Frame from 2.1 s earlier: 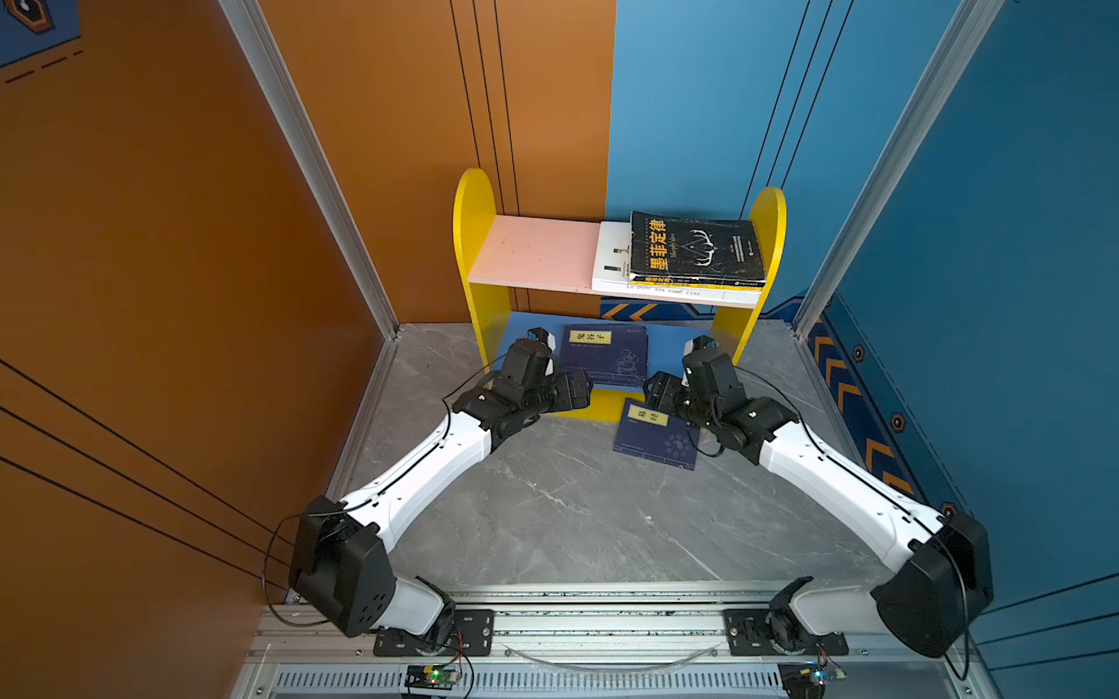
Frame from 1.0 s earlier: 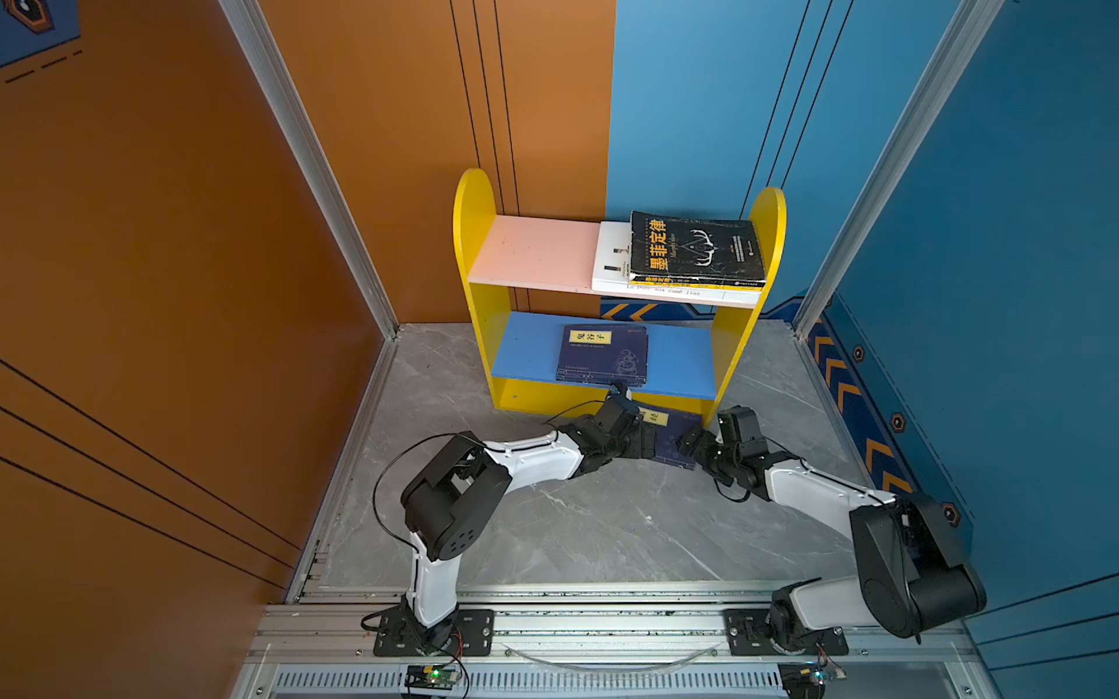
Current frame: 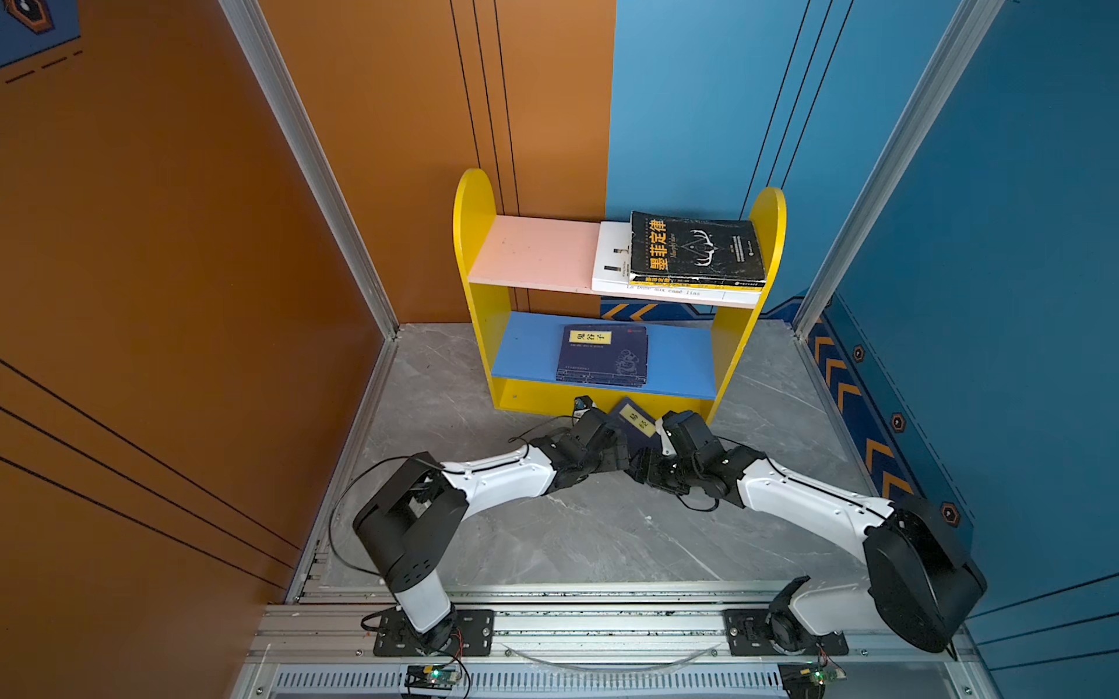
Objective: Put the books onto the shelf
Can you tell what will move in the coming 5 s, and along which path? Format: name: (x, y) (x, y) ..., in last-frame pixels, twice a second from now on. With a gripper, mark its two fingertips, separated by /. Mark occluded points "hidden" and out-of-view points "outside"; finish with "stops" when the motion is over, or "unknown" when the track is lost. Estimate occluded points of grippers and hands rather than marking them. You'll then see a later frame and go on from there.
dark blue book with yellow label: (636, 439) (639, 440) (639, 439) (639, 437) (636, 438) (628, 442) (625, 440) (618, 439) (604, 439) (597, 437) (592, 426)
robot's left gripper: (586, 454)/(626, 449) (573, 460)/(611, 444) (569, 469)/(606, 450) (568, 473)/(604, 452) (572, 473)/(606, 450) (594, 467)/(621, 442) (605, 459)/(626, 434) (603, 461)/(616, 440) (608, 458)/(620, 437) (604, 462)/(607, 457) (587, 449)/(590, 447)
robot's right gripper: (626, 469)/(649, 477) (648, 438)/(676, 447) (653, 438)/(682, 444) (659, 433)/(689, 438) (645, 437)/(672, 440) (640, 446)/(664, 450) (638, 442)/(654, 444) (633, 441)/(648, 444) (615, 448)/(631, 450) (614, 447)/(631, 450) (619, 418)/(647, 427)

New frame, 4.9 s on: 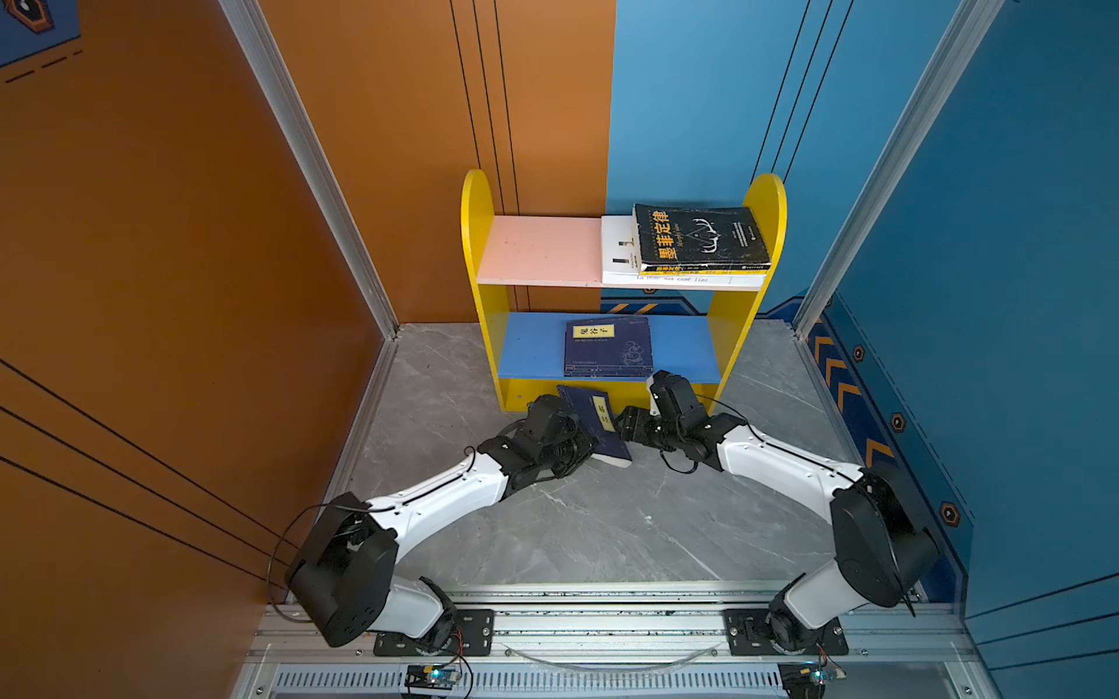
dark blue book with yellow label: (594, 425) (584, 433) (591, 363) (581, 323) (573, 318) (559, 318) (559, 325) (562, 323) (573, 321) (589, 321) (615, 326)
robot's left gripper: (595, 445)/(597, 442) (577, 456)/(579, 454) (586, 391)/(588, 389) (584, 346)/(586, 343) (582, 337)/(583, 334) (568, 335)/(568, 333) (569, 344)/(570, 342) (571, 344)/(571, 342) (585, 343)/(585, 341) (589, 346)/(591, 338) (556, 361)/(566, 334)
robot's right gripper: (615, 424)/(643, 431) (647, 389)/(676, 406) (648, 371)/(662, 395) (616, 360)/(622, 384) (594, 347)/(597, 368) (575, 361)/(579, 380) (581, 334)/(583, 350) (588, 347)/(591, 366) (590, 341)/(595, 362) (600, 338)/(601, 340) (643, 336)/(643, 338)

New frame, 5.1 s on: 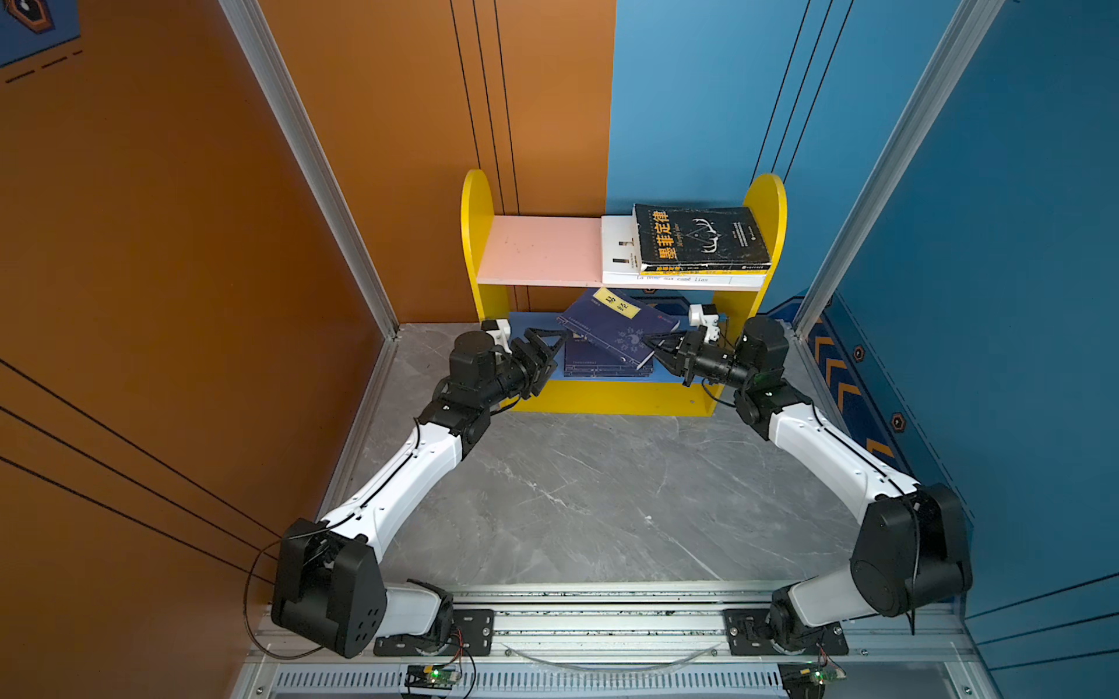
robot's left gripper: (557, 362)/(567, 335) (576, 352)/(582, 338) (581, 336)/(582, 334) (581, 335)/(582, 333) (591, 340)/(592, 337) (592, 337)/(593, 335) (592, 340)/(594, 338) (584, 349)/(594, 338) (554, 353)/(570, 336) (560, 360)/(586, 359) (565, 372)/(593, 382)
robot's right gripper: (643, 340)/(643, 342) (641, 353)/(641, 354) (647, 346)/(648, 354) (649, 338)/(661, 354) (644, 338)/(657, 353) (627, 343)/(641, 357) (623, 346)/(637, 358) (626, 346)/(641, 358) (625, 347)/(639, 358) (626, 344)/(645, 354) (655, 364)/(678, 373)

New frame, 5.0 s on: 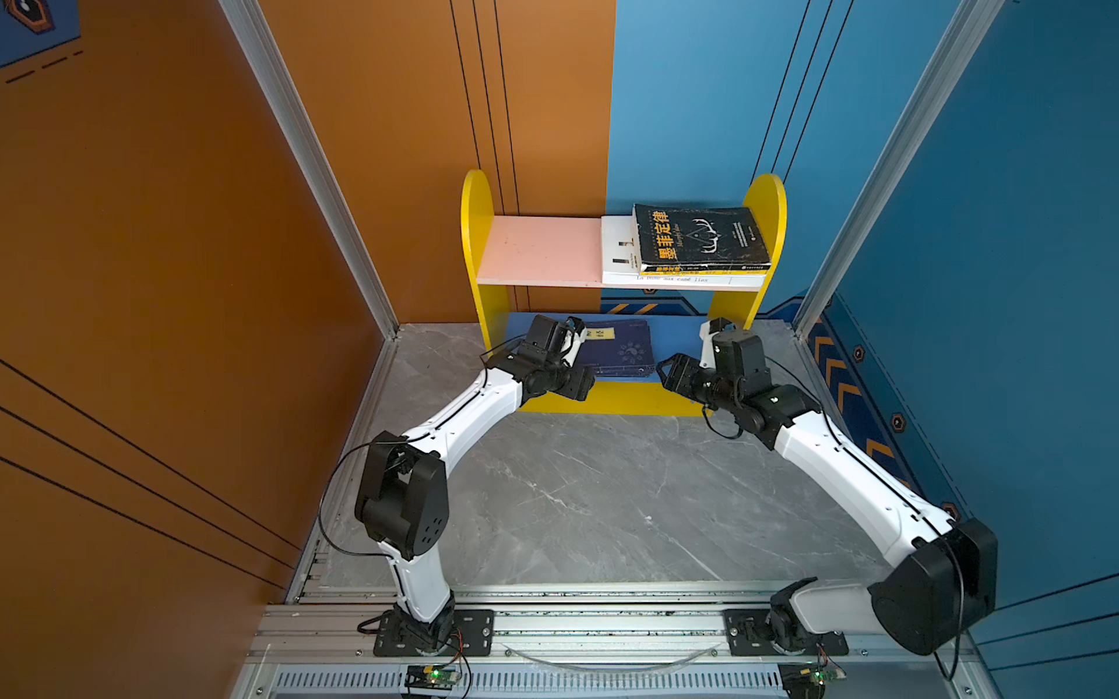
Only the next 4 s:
robot's left gripper: (564, 372)/(592, 382) (560, 366)/(585, 375) (560, 370)/(578, 375) (548, 373)/(578, 380) (506, 411)/(551, 417) (429, 434)/(476, 430) (428, 435)/(471, 429) (427, 426)/(469, 420) (431, 426)/(472, 421)
robot's right gripper: (657, 366)/(681, 376) (680, 376)/(705, 388) (687, 384)/(711, 397) (694, 384)/(726, 400) (742, 393)/(784, 418) (775, 426)/(824, 453) (778, 432)/(828, 455) (752, 434)/(796, 448) (734, 420)/(778, 429)

